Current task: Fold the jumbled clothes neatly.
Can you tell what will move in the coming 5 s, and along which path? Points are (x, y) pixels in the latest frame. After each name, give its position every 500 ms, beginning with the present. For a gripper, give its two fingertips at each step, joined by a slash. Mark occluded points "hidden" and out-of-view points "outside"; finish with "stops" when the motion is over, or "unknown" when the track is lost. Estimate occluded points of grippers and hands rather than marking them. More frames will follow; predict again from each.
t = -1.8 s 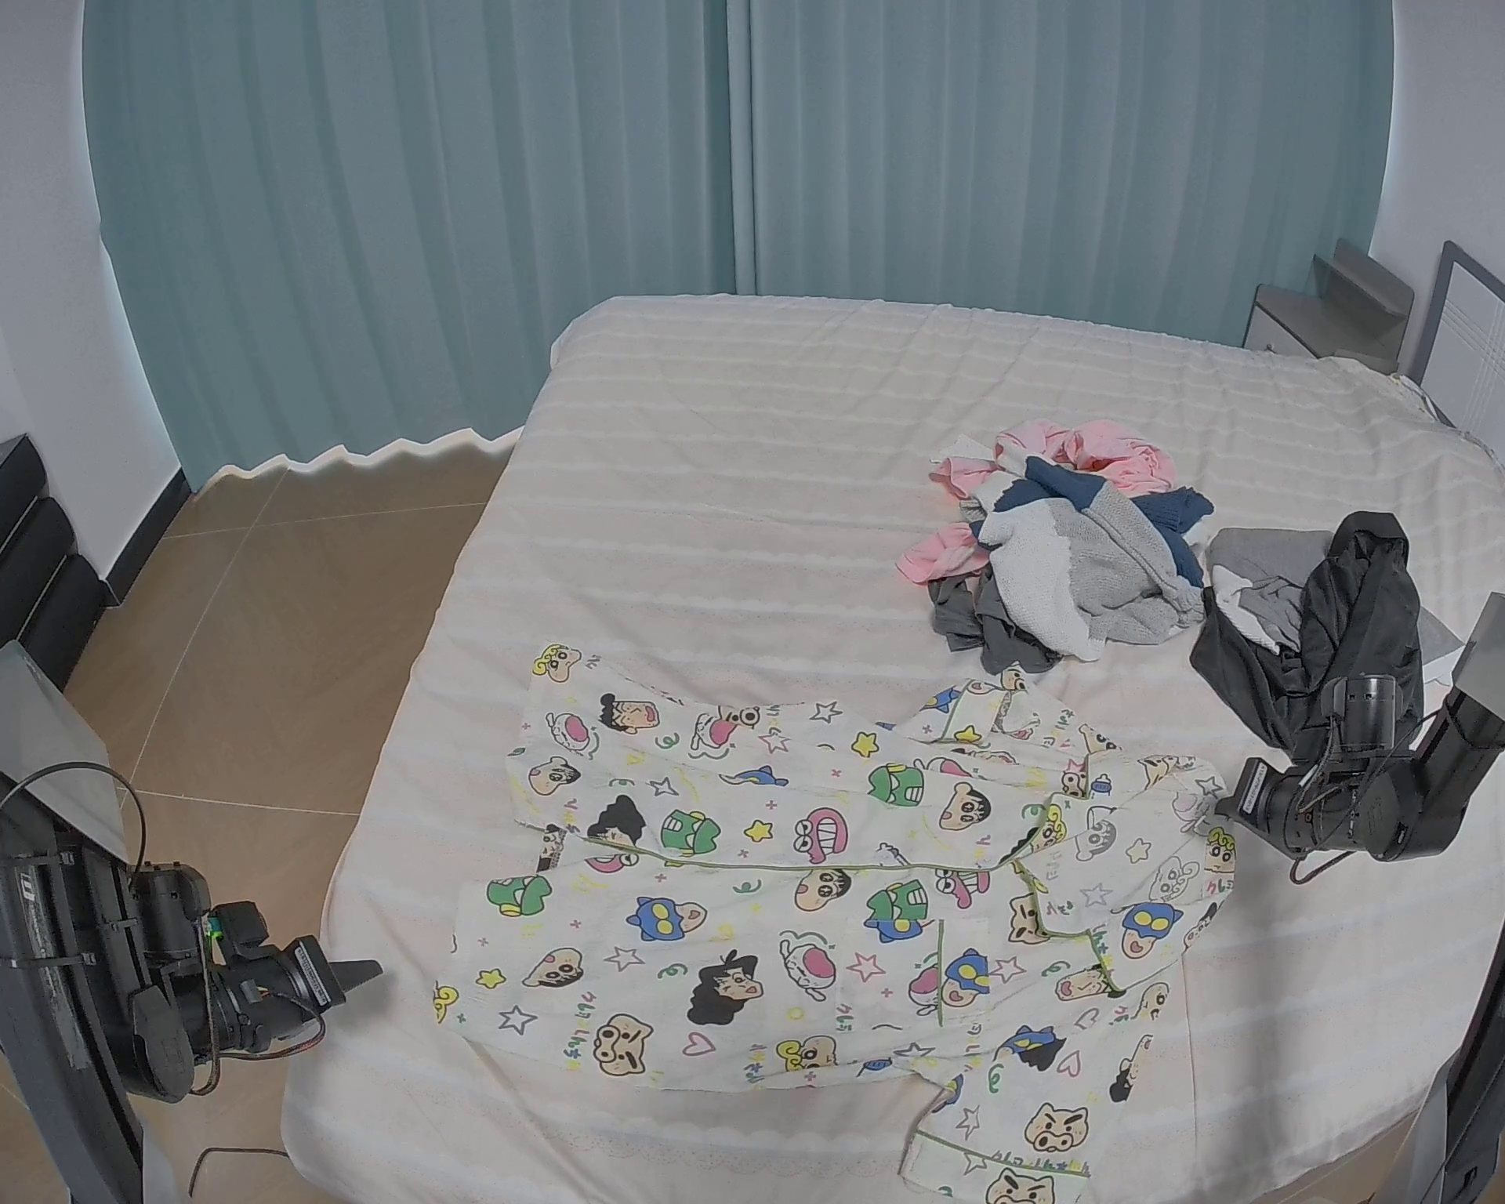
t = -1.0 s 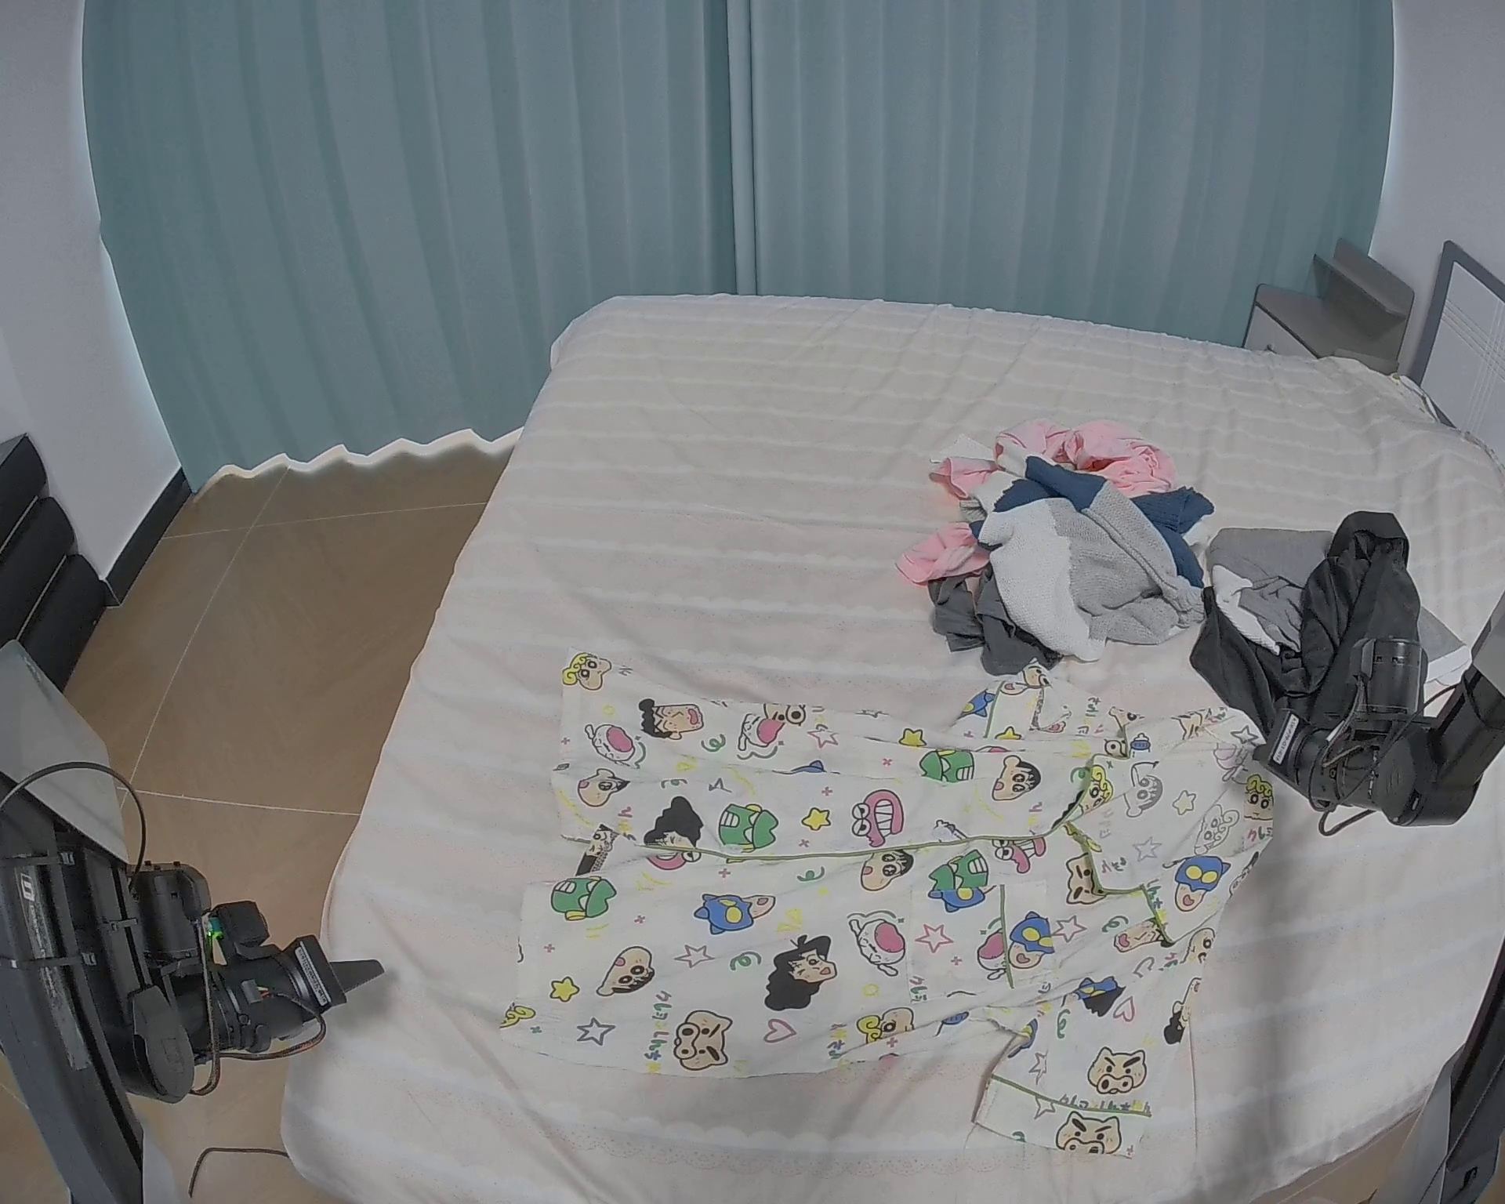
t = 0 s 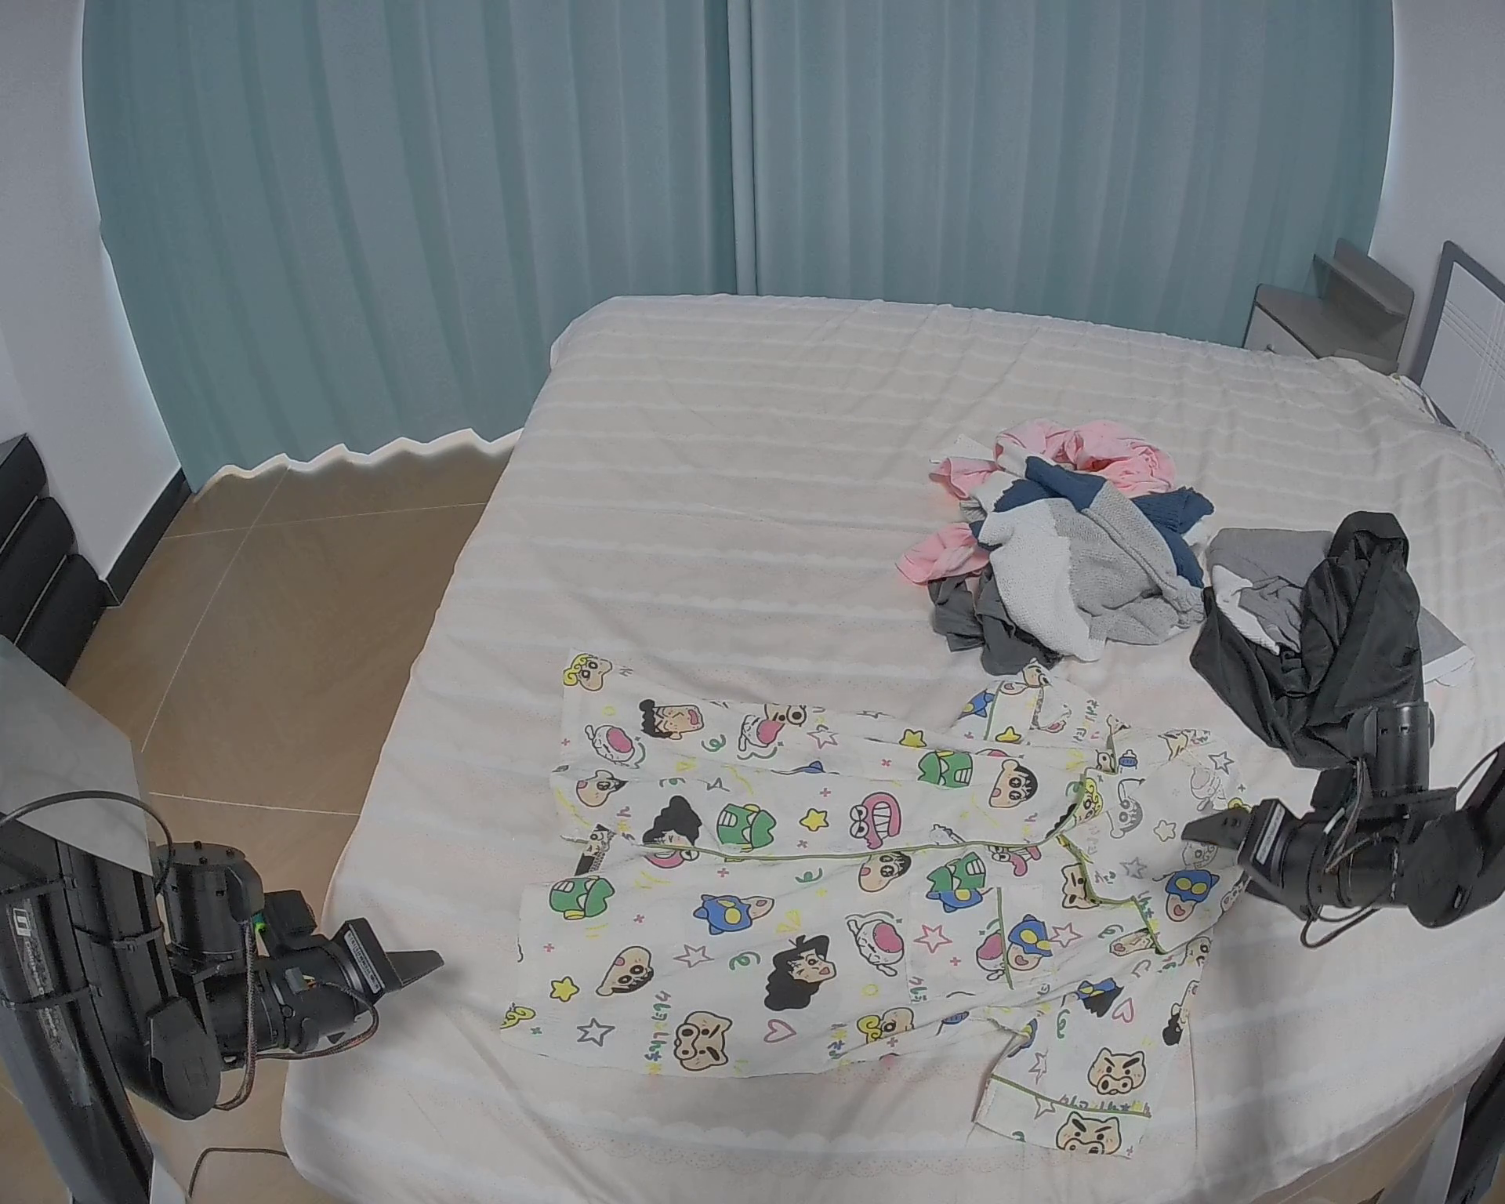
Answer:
white cartoon-print pajama shirt: (901, 889) (894, 840) (890, 816) (886, 792) (884, 778) stops
robot's left gripper: (432, 960)/(434, 958) (458, 975)/(460, 973) (492, 994)/(500, 988) (493, 946)/(547, 883) (529, 923)/(587, 861) (538, 910)/(609, 857) (561, 878)/(577, 866) (550, 881)/(553, 879) (525, 896)/(529, 894) stops
robot's right gripper: (1188, 822)/(1249, 873) (1150, 939)/(1219, 978) (1134, 965)/(1205, 998) (1126, 965)/(1198, 997) (1126, 968)/(1198, 999) (1121, 960)/(1192, 989) (1114, 989)/(1188, 1014) (1092, 985)/(1168, 1011) (1056, 1002)/(1136, 1027) (1045, 965)/(1123, 995) (1079, 963)/(1099, 971)

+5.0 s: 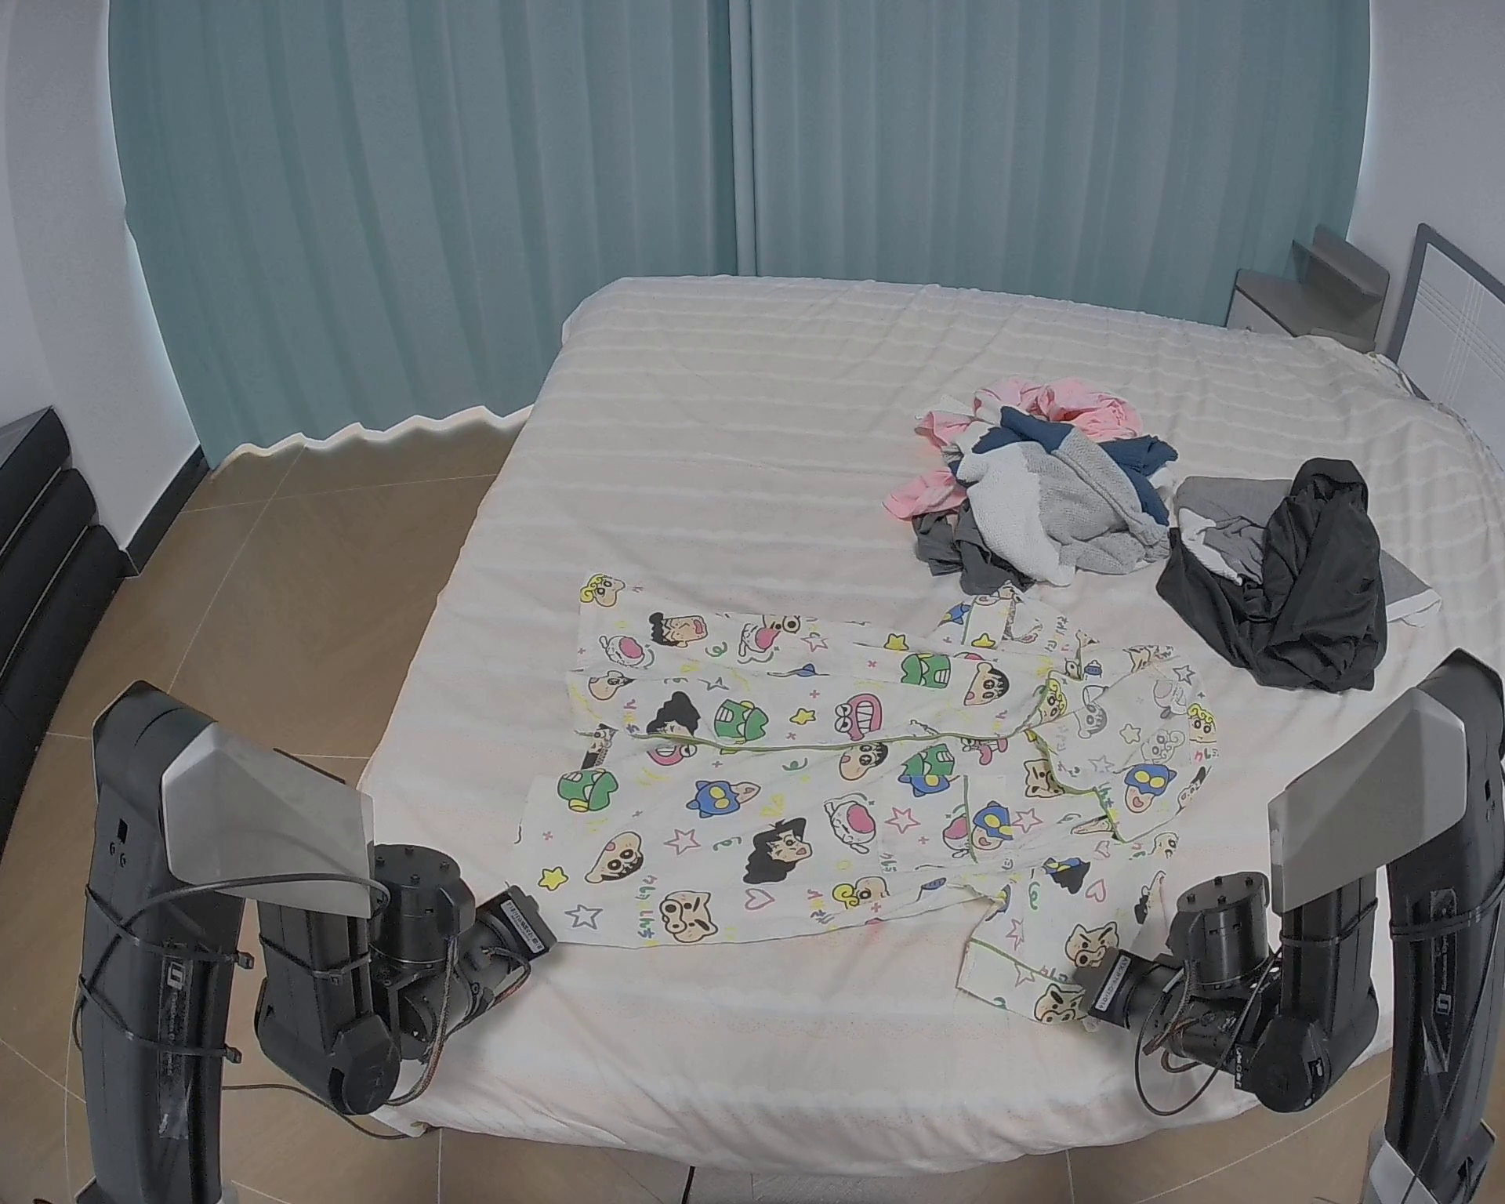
white cartoon-print pajama shirt: (875, 785) (871, 792) (866, 802) (858, 825) (850, 855) (847, 876) (848, 877) (849, 851) (847, 826) (843, 815) (841, 808)
robot's left gripper: (524, 900)/(527, 898) (524, 909)/(527, 907) (502, 939)/(506, 937) (502, 1010)/(506, 1009) (497, 1061)/(501, 1061) (492, 1104)/(496, 1104) (491, 1088)/(495, 1088) (494, 962)/(498, 961) (492, 862)/(495, 860) (502, 831)/(505, 829) (508, 824)/(511, 822)
robot's right gripper: (1079, 963)/(1099, 971) (1110, 971)/(1114, 972) (1125, 993)/(1129, 995) (1149, 1041)/(1153, 1042) (1165, 1067)/(1170, 1068) (1178, 1092)/(1183, 1093) (1175, 1097)/(1179, 1097) (1189, 975)/(1192, 977) (1171, 881)/(1174, 883) (1143, 820)/(1146, 823) (1133, 778)/(1136, 780)

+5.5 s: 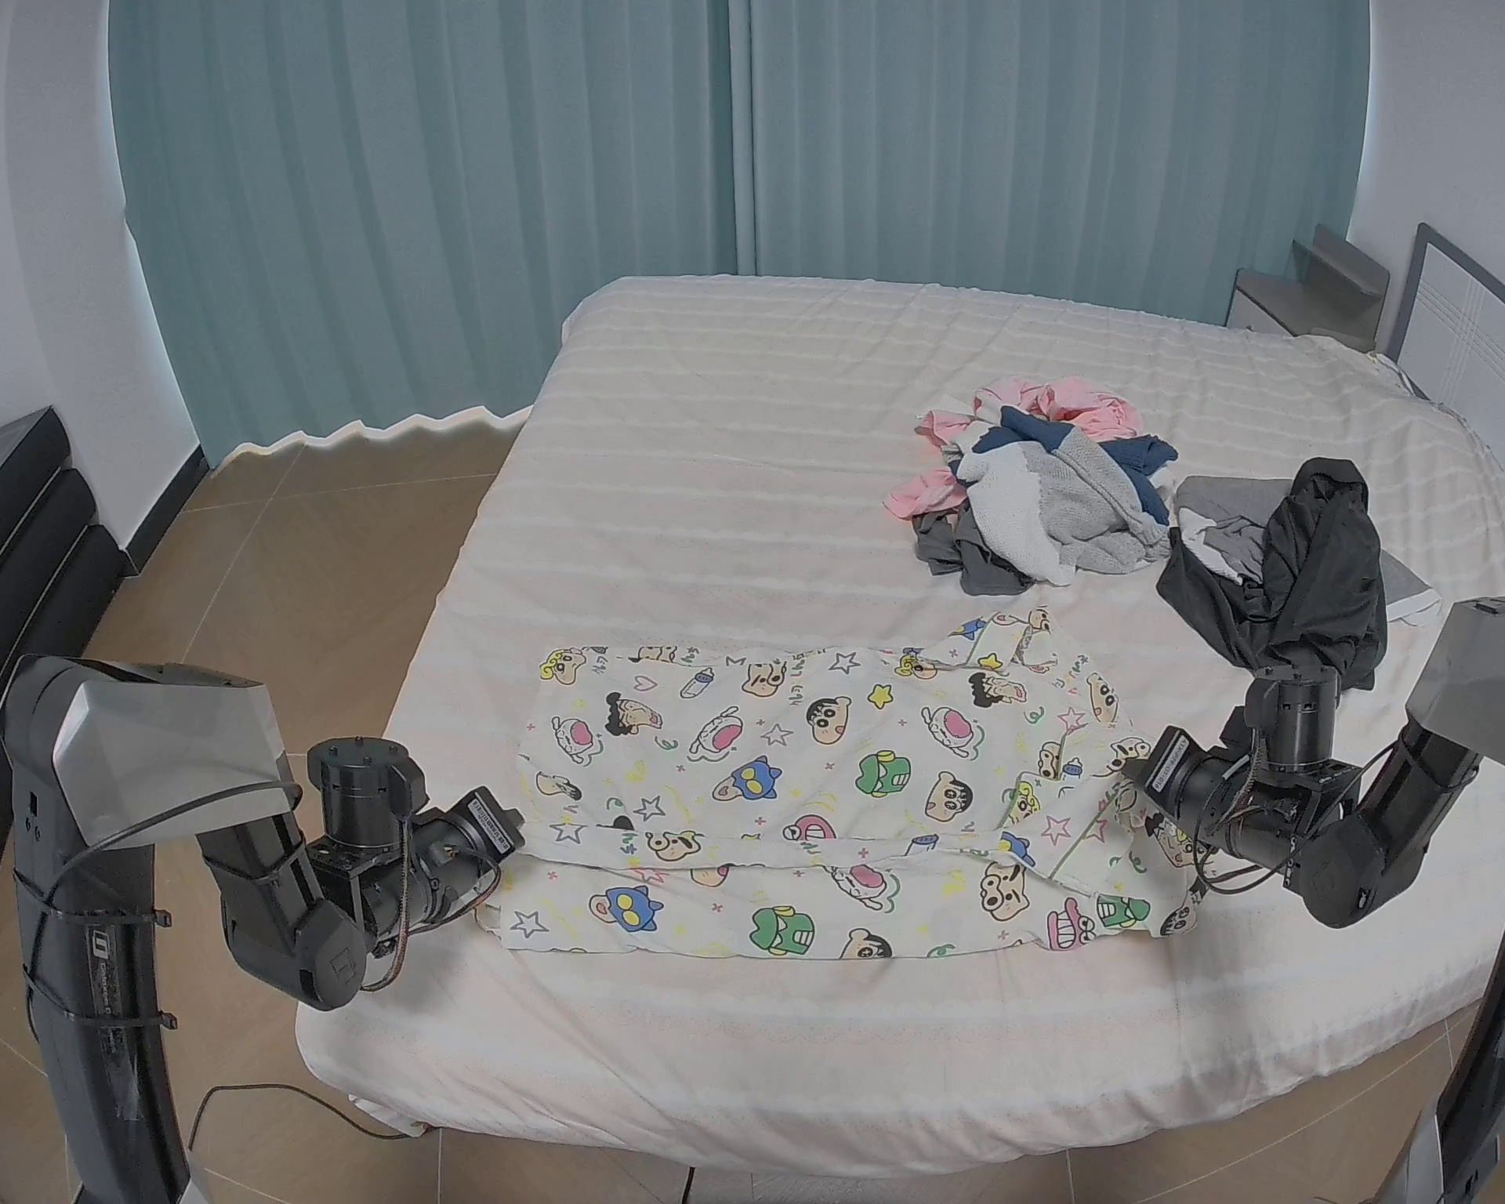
robot's left gripper: (510, 814)/(512, 811) (468, 828)/(533, 767) (398, 770)/(453, 697) (410, 869)/(434, 771) (429, 924)/(455, 830) (432, 935)/(459, 842) (430, 939)/(462, 850) stops
robot's right gripper: (1126, 757)/(1129, 760) (1096, 714)/(1157, 773) (1156, 694)/(1202, 772) (1130, 789)/(1162, 888) (1109, 791)/(1143, 888) (1094, 801)/(1131, 895) (1079, 798)/(1117, 890) (1069, 798)/(1112, 884) (1081, 823)/(1093, 847) (1087, 835)/(1089, 839) (1079, 842)/(1082, 845)

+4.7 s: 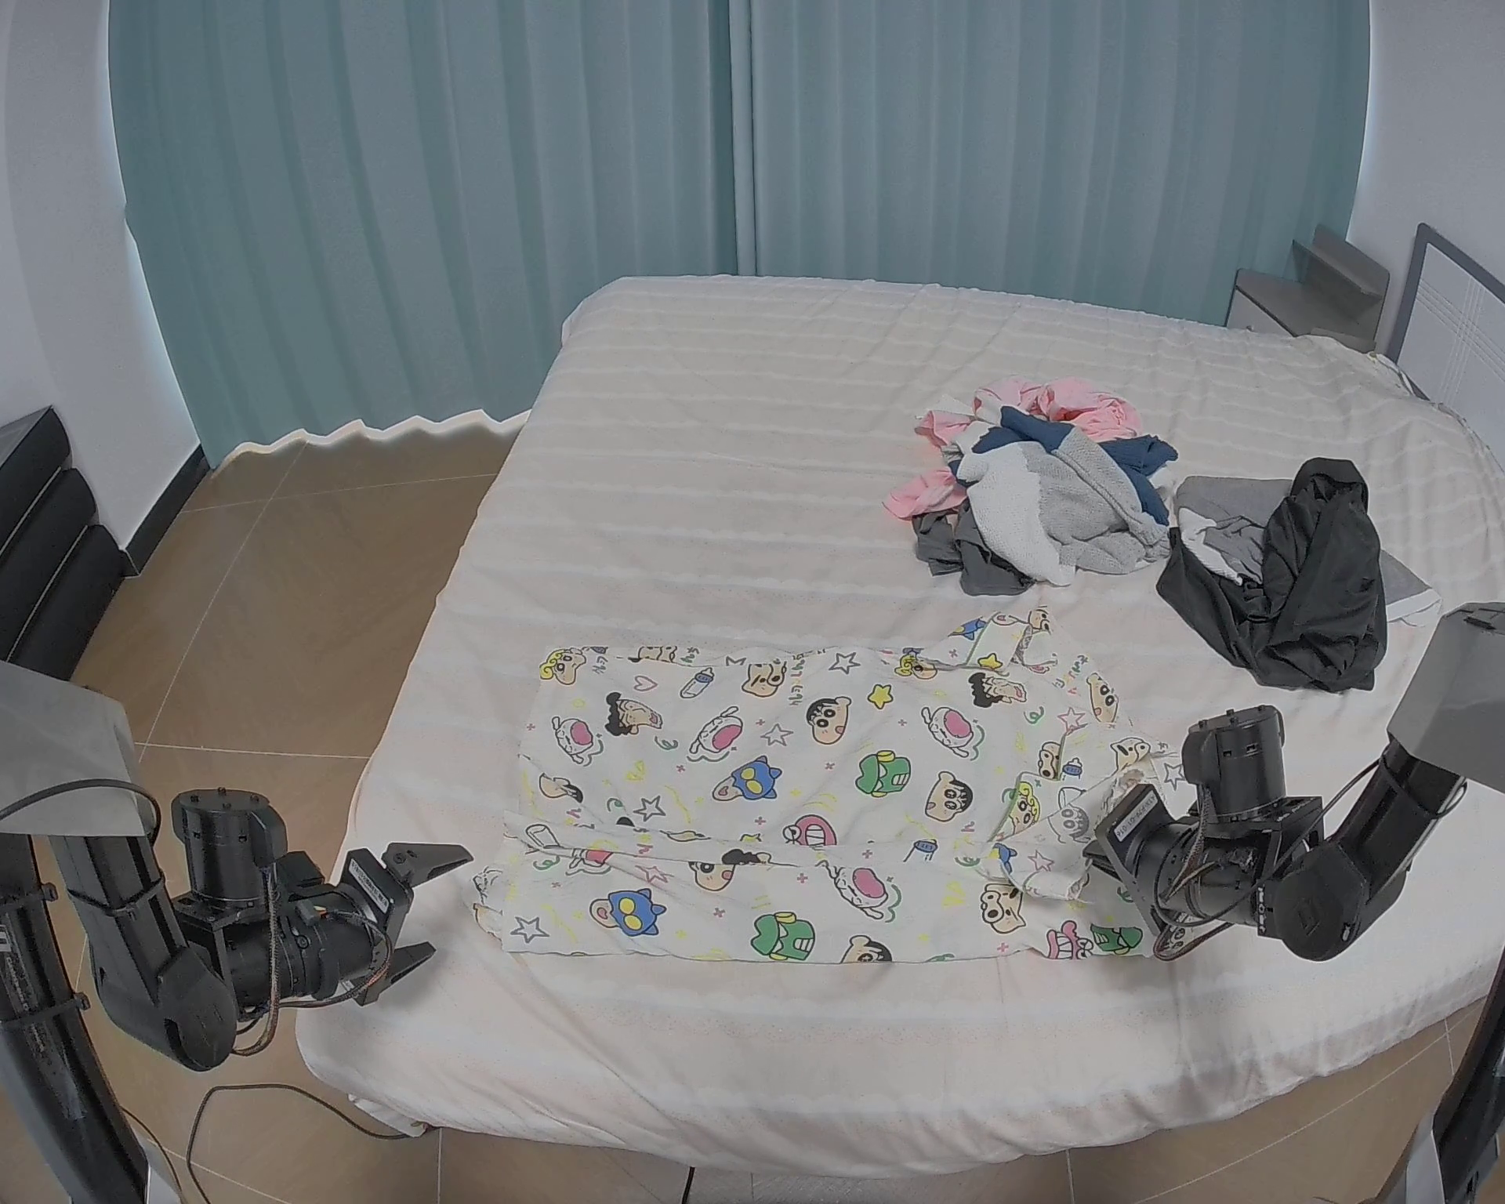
robot's right gripper: (1087, 839)/(1089, 843) (1079, 845)/(1081, 848) (1066, 859)/(1095, 901) (1070, 828)/(1134, 910) (1019, 769)/(1116, 807) (1005, 806)/(1108, 821) (1009, 798)/(1111, 813) (1061, 806)/(1065, 807) (1020, 796)/(1072, 803) (975, 806)/(1079, 817) (1031, 820)/(1037, 820)

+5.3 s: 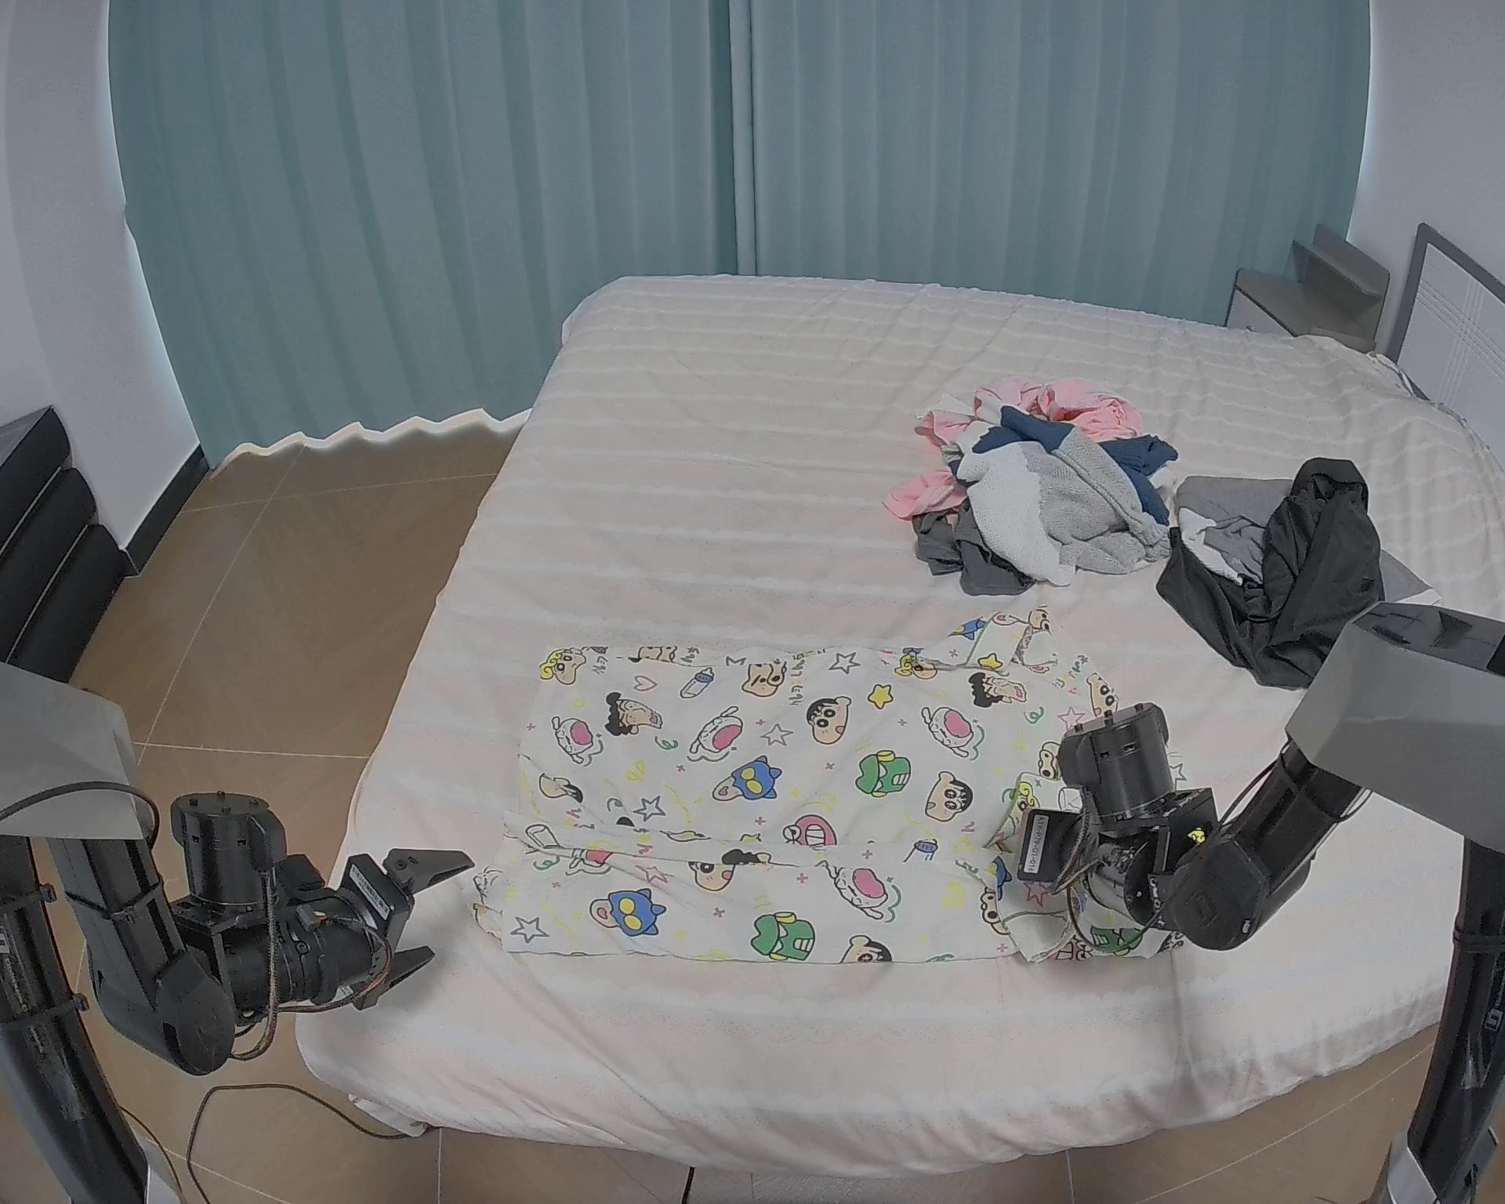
white cartoon-print pajama shirt: (839, 802) (839, 802) (841, 804) (847, 807) (847, 807) (847, 807) (847, 807) (847, 809) (848, 829) (849, 851) (849, 857)
robot's right gripper: (1048, 823)/(1053, 823) (1109, 845)/(1115, 846) (1149, 874)/(1154, 875) (1160, 903)/(1165, 905) (1133, 896)/(1208, 915) (1122, 879)/(1214, 897) (1153, 916)/(1243, 931) (1196, 867)/(1282, 893) (1209, 823)/(1289, 859) stops

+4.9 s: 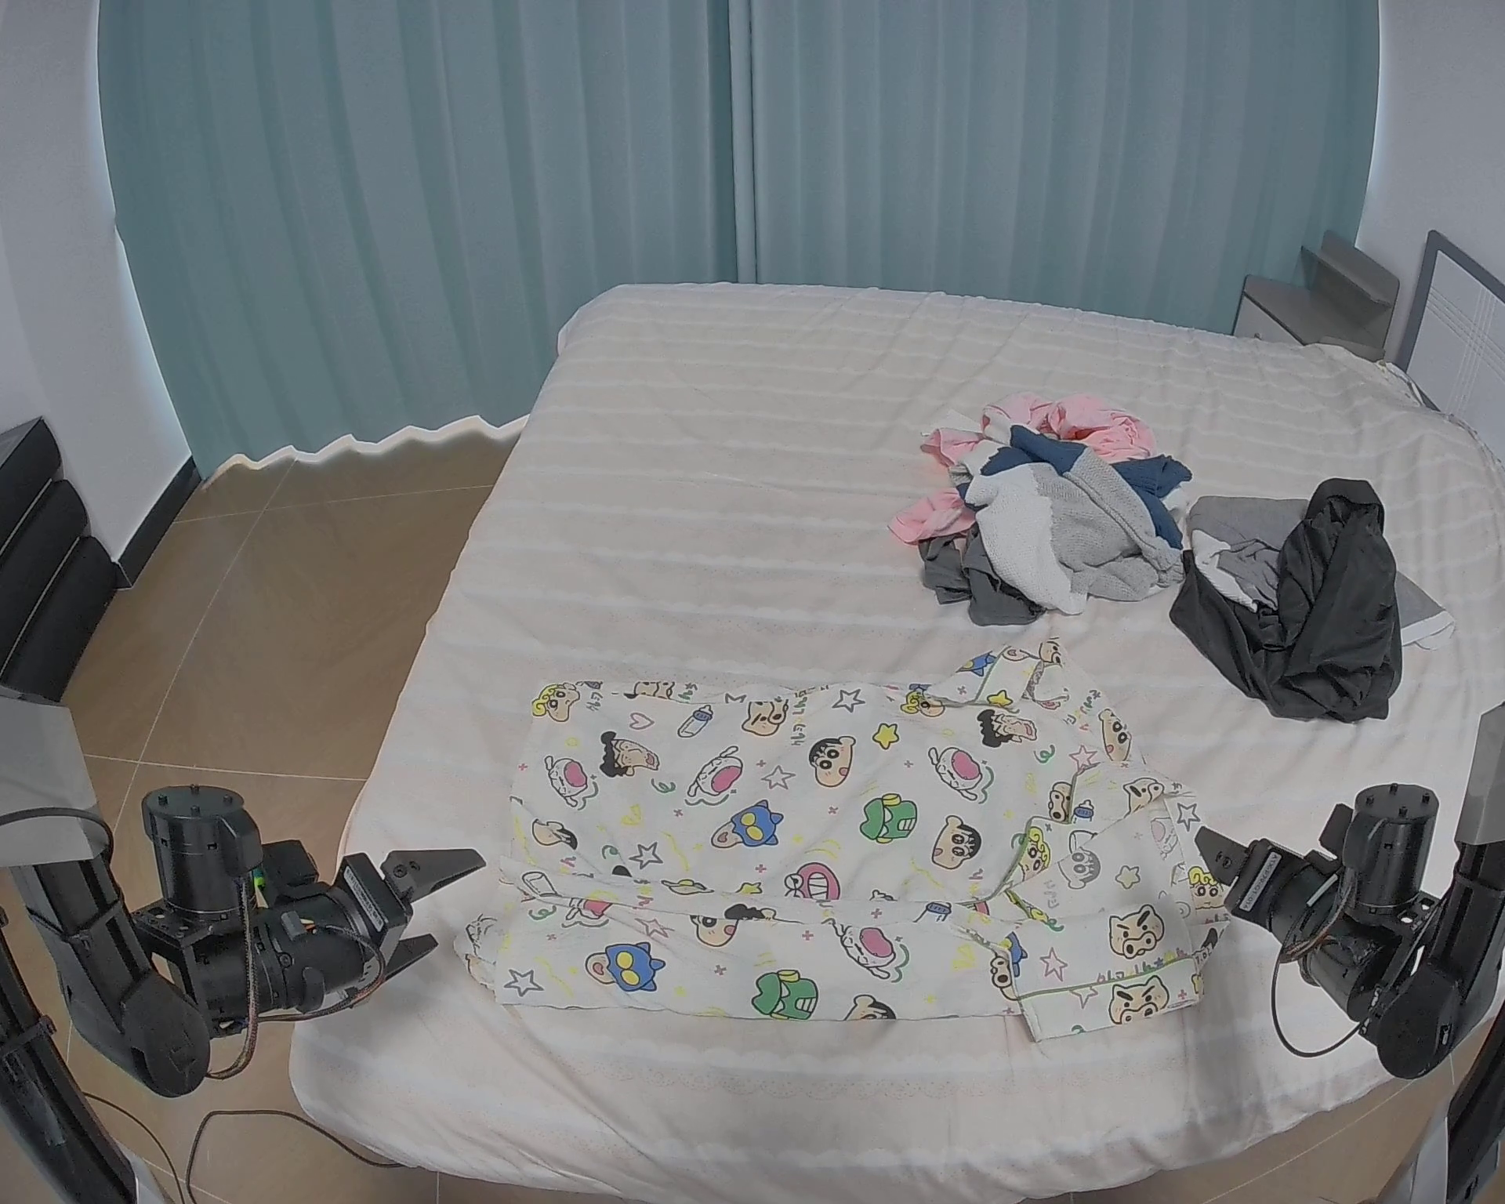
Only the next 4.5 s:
white cartoon-print pajama shirt: (849, 851) (851, 880) (853, 909) (854, 926) stops
robot's left gripper: (430, 937)/(472, 859) (430, 936)/(473, 858) (415, 846)/(464, 768) (425, 764)/(509, 741) (488, 761)/(570, 750) (523, 777)/(603, 764) (559, 769)/(562, 768) (513, 742)/(516, 741) stops
robot's right gripper: (1206, 823)/(1285, 860) (1204, 823)/(1283, 860) (1186, 804)/(1266, 841) (1166, 796)/(1246, 832) (1149, 803)/(1231, 838) (1140, 803)/(1222, 838) (1103, 789)/(1185, 824) (1091, 710)/(1172, 730) (1040, 720)/(1117, 731) (1029, 743)/(1104, 751)

